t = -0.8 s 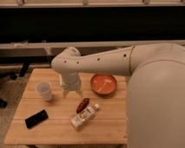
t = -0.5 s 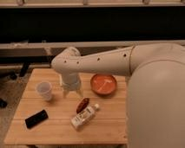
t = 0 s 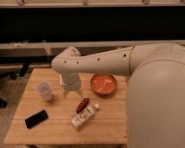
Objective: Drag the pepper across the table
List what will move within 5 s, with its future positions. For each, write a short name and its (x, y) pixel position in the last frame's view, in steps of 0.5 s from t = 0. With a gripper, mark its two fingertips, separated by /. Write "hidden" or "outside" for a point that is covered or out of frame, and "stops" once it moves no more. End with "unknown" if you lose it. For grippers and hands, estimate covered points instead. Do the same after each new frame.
dark red pepper: (83, 105) (83, 105) (83, 105) (83, 105) (83, 105) (83, 105) (83, 105) (83, 106) (80, 106) stops
robot's right gripper: (65, 97)/(83, 95) (65, 97)/(83, 95) (65, 97)/(83, 95) (66, 96)/(83, 94) (69, 94)/(85, 94) (71, 95)/(87, 96) (71, 96)/(86, 97) (71, 97)/(86, 98) (72, 98)/(87, 99) (75, 98)/(85, 99) (79, 97)/(81, 98)

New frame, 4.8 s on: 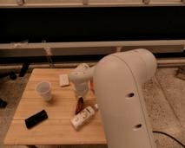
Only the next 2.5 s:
dark red pepper: (79, 106) (79, 103) (79, 101) (79, 98) (78, 95) (78, 92)
robot's right gripper: (79, 99)/(82, 99) (80, 96)/(81, 97) (81, 94)/(82, 94) (81, 91)/(82, 91) (80, 88)/(81, 88) (79, 85)/(80, 85)

